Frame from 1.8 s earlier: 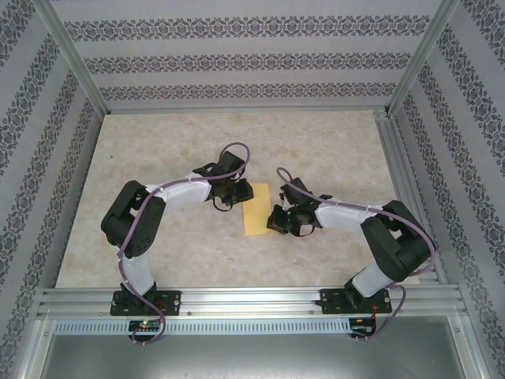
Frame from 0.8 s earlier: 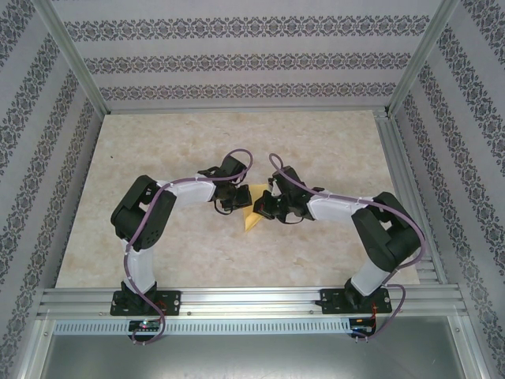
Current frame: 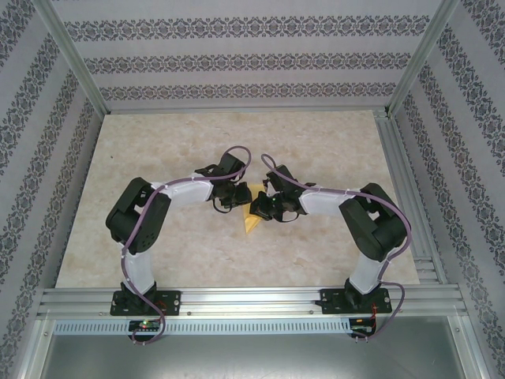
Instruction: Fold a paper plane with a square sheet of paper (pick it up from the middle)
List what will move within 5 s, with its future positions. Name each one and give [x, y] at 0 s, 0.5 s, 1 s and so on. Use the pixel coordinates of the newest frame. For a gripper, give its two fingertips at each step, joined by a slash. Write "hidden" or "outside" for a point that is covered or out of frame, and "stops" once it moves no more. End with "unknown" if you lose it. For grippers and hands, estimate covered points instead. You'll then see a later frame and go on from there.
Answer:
robot's left gripper: [238, 196]/[241, 195] [237, 196]/[240, 195] [226, 210]/[231, 208] [235, 216]/[240, 215] [239, 219]/[242, 218] [241, 220]/[244, 220] [242, 222]/[245, 222] stops

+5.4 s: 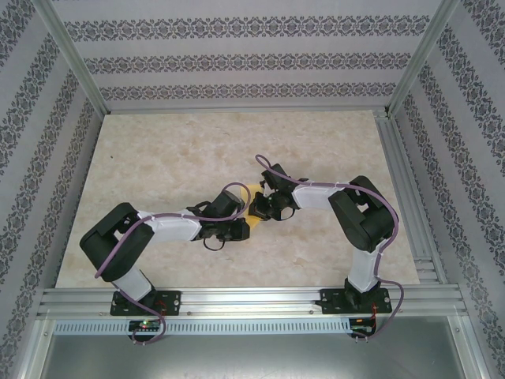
robot's left gripper: [239, 227]/[242, 227] [243, 221]/[246, 221] [242, 223]/[244, 223] [242, 223]/[244, 223] [242, 223]/[244, 223] [242, 223]/[243, 223] [242, 221]/[244, 221] [246, 215]/[248, 214] [244, 219]/[245, 219] stops
robot's right gripper: [247, 219]/[248, 219] [247, 219]/[248, 219] [246, 213]/[251, 216] [253, 199]/[258, 201] [252, 219]/[254, 219] [254, 219]/[255, 219] [255, 220]/[256, 220] [255, 219]/[257, 220] [255, 216]/[257, 217] [265, 208]/[266, 208] [253, 211]/[255, 212]

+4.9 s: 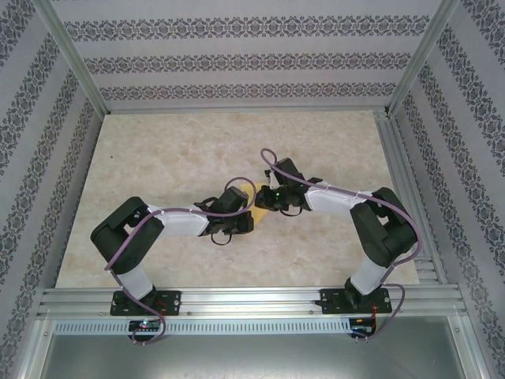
robot's left gripper: [244, 219]/[245, 219] [244, 219]/[245, 219] [244, 219]/[245, 219] [244, 219]/[245, 219] [243, 223]/[245, 223] [241, 225]/[243, 226] [232, 216]/[243, 216] [238, 206]/[250, 205] [235, 203]/[244, 202] [235, 204]/[242, 203] [233, 204]/[240, 204]
robot's right gripper: [254, 207]/[255, 207] [256, 216]/[257, 216] [266, 203]/[268, 203] [258, 212]/[259, 213] [256, 212]/[257, 213] [256, 212]/[257, 212] [255, 198]/[264, 202] [266, 197]/[280, 203] [264, 201]/[275, 206] [258, 208]/[267, 211] [254, 206]/[260, 208]

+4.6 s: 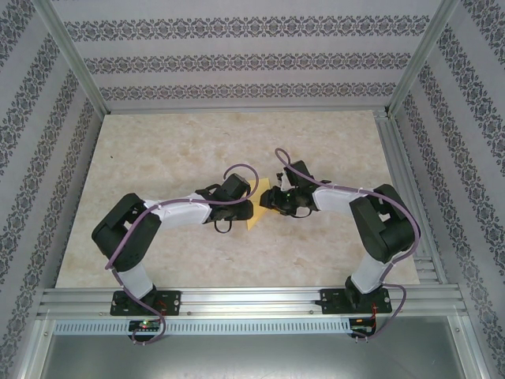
yellow paper sheet: [260, 201] [259, 201] [257, 199] [249, 195] [250, 200] [251, 197] [252, 197] [254, 197] [260, 200] stops
robot's left gripper: [235, 204]/[242, 204] [233, 204]/[240, 204] [230, 204]/[239, 203] [197, 197]/[221, 193] [203, 198]/[229, 201] [221, 201]/[237, 207] [234, 200]/[242, 205] [236, 203]/[238, 204] [242, 206]/[242, 206] stops
robot's right gripper: [258, 208]/[266, 211] [254, 206]/[259, 208] [257, 205]/[257, 205] [242, 199]/[242, 199] [245, 200]/[246, 200] [246, 202]/[247, 202] [247, 200]/[247, 201] [251, 195]/[257, 200] [259, 194]/[265, 199] [259, 198]/[264, 202] [258, 199]/[264, 203]

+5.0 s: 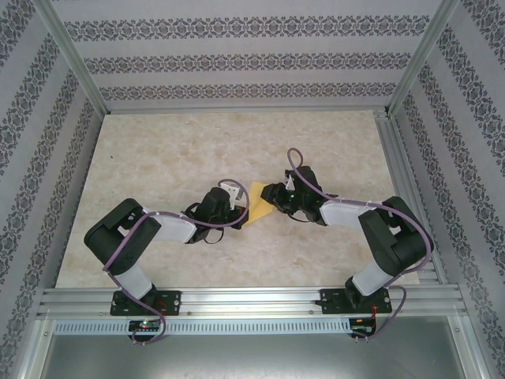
robot's right gripper: [258, 199]/[264, 203] [254, 200]/[260, 204] [254, 203]/[261, 207] [253, 202]/[261, 207] [252, 201]/[261, 207] [253, 199]/[262, 204] [248, 201]/[257, 205] [247, 205]/[258, 208] [244, 205]/[255, 208] stops

